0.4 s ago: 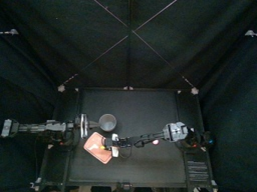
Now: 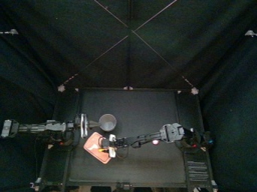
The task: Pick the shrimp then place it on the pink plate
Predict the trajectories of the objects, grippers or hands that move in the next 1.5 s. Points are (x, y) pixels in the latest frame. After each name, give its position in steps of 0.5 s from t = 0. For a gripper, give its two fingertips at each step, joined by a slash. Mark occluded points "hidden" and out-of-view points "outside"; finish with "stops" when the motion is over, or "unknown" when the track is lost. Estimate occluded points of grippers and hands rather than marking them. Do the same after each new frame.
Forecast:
right gripper: (98, 145)/(99, 152) (102, 143)/(102, 150) (116, 138)/(115, 145) (127, 132)/(127, 137)

